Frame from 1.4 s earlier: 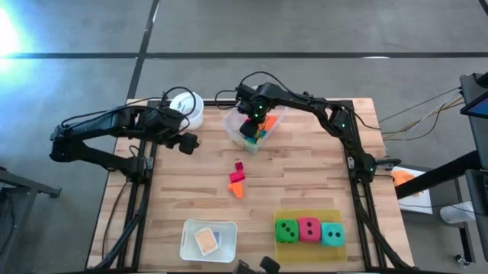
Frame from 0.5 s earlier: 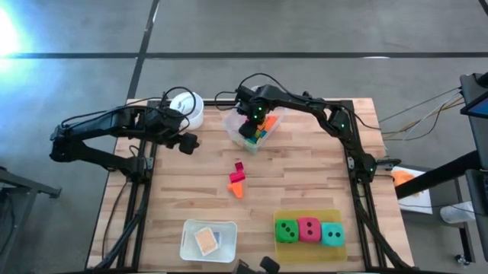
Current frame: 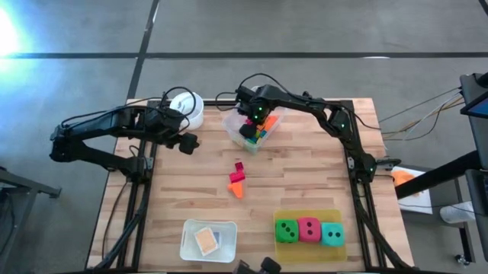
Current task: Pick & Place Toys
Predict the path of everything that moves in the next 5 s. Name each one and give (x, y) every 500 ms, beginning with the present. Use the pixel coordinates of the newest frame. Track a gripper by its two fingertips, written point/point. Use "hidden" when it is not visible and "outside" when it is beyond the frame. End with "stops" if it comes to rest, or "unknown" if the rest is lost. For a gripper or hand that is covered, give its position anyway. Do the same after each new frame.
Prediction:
robot's left gripper: (186, 141)/(198, 145) (184, 142)/(197, 146) (202, 146)/(215, 153) (217, 165)/(231, 170) (226, 181)/(241, 185) (229, 185)/(244, 189) (228, 189)/(241, 194) stops
robot's right gripper: (248, 135)/(255, 126) (251, 130)/(259, 118) (260, 131)/(269, 118) (284, 134)/(295, 121) (294, 136)/(305, 125) (294, 138)/(305, 125) (295, 140)/(305, 127) (294, 140)/(304, 127) (294, 141)/(304, 127) (294, 141)/(304, 127) (292, 145)/(301, 130)

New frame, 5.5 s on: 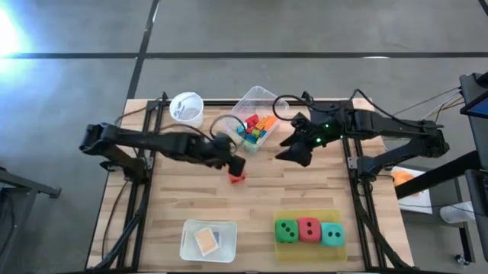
orange toy block: (235, 174) (242, 151) (248, 149) (248, 150) (249, 150) (248, 150) (249, 148) (253, 141) (258, 126) (262, 109) (258, 105)
robot's left gripper: (232, 162)/(243, 167) (242, 140)/(249, 145) (248, 135)/(253, 141) (250, 138)/(254, 145) (252, 140)/(254, 146) (252, 141)/(254, 147) (249, 143)/(250, 148) (232, 141)/(237, 147) (208, 146)/(216, 153) (191, 150)/(203, 156) (191, 150)/(203, 157)
robot's right gripper: (278, 157)/(282, 145) (261, 152)/(261, 147) (250, 156)/(251, 150) (242, 155)/(242, 149) (242, 153)/(242, 150) (243, 154)/(242, 152) (243, 156)/(243, 154) (246, 156)/(245, 154) (254, 137)/(254, 135) (256, 119)/(259, 118) (256, 112)/(260, 110)

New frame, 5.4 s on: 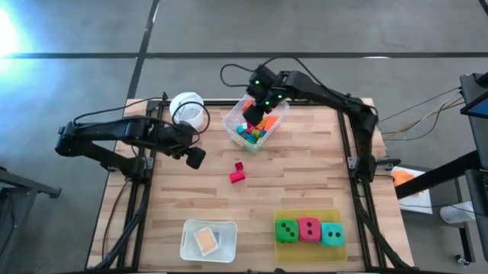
orange toy block: (249, 107) (250, 114) (252, 120) (252, 122) (252, 123) (252, 123) stops
robot's left gripper: (192, 151)/(203, 157) (188, 160)/(201, 166) (204, 161)/(214, 169) (208, 161)/(218, 168) (208, 161)/(218, 168) (208, 161)/(218, 168) (208, 161)/(218, 168) (208, 161)/(217, 168) (193, 167)/(203, 177) (182, 178)/(191, 188) (176, 183)/(185, 193)
robot's right gripper: (250, 116)/(253, 113) (250, 123)/(253, 120) (253, 129)/(256, 126) (255, 135)/(258, 131) (254, 136)/(259, 131) (253, 139)/(261, 129) (252, 136)/(261, 125) (254, 139)/(262, 126) (250, 172)/(248, 153) (240, 187)/(236, 168) (242, 192)/(236, 175)

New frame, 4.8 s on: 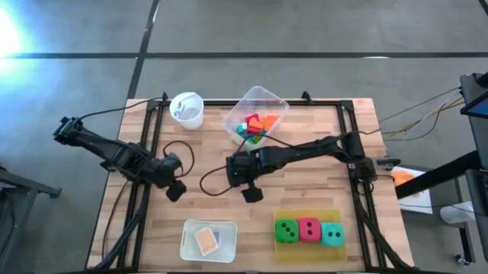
long pink toy block: hidden hidden hidden (239, 183) (242, 171) (246, 158) (251, 134) (253, 115) (253, 107) (251, 109) (250, 113)
robot's left gripper: (177, 181)/(186, 191) (176, 184)/(184, 194) (177, 185)/(185, 195) (178, 185)/(186, 195) (178, 185)/(186, 195) (182, 184)/(190, 194) (192, 185)/(200, 194) stops
robot's right gripper: (241, 192)/(236, 174) (240, 191)/(233, 174) (243, 191)/(235, 176) (243, 189)/(238, 179) (243, 187)/(241, 180) (245, 180)/(243, 173) (253, 132)/(257, 126) (255, 116)/(260, 113) (257, 112)/(262, 109) (256, 111)/(261, 107) (256, 122)/(260, 117)

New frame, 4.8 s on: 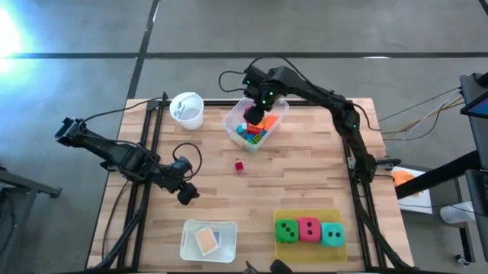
long pink toy block: (250, 111) (250, 117) (249, 122) (249, 122) (249, 123) (247, 127) (245, 133) stops
robot's left gripper: (191, 188)/(199, 196) (191, 188)/(199, 196) (191, 188)/(199, 196) (191, 188)/(199, 196) (191, 188)/(199, 196) (190, 188)/(199, 196) (192, 187)/(200, 195) (221, 163)/(230, 172) (236, 162)/(242, 175) stops
robot's right gripper: (254, 117)/(258, 113) (255, 127)/(258, 123) (253, 131)/(257, 126) (254, 132)/(257, 127) (254, 132)/(257, 127) (250, 134)/(260, 123) (250, 133)/(260, 122) (261, 126)/(270, 113) (283, 126)/(292, 112) (290, 138)/(299, 126) (289, 143)/(298, 131)

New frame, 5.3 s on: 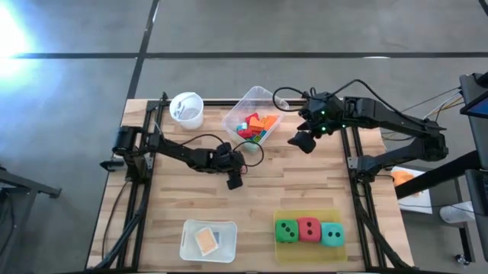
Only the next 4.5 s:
orange toy block: (256, 124) (256, 124) (256, 124) (256, 124) (256, 124) (256, 124) (257, 125) (255, 135) stops
long pink toy block: (245, 133) (245, 133) (245, 133) (245, 133) (245, 133) (245, 133) (245, 133) hidden (239, 145) (239, 145)
small red toy block: (241, 170) (242, 168) (243, 166) (244, 152) (246, 118) (254, 119) (254, 121) (253, 127) (256, 130) (256, 131)
clear plastic bin of blocks: (255, 119) (255, 119) (255, 119) (255, 119) (255, 119) (255, 119) (255, 120) (252, 129) (254, 133) (254, 133)
robot's left gripper: (239, 161)/(242, 171) (238, 168)/(240, 172) (241, 177)/(242, 181) (247, 151)/(248, 155) (249, 128)/(252, 131) (251, 126)/(254, 130) (250, 131)/(252, 134) (241, 145)/(243, 148) (248, 140)/(250, 143) (248, 141)/(251, 145)

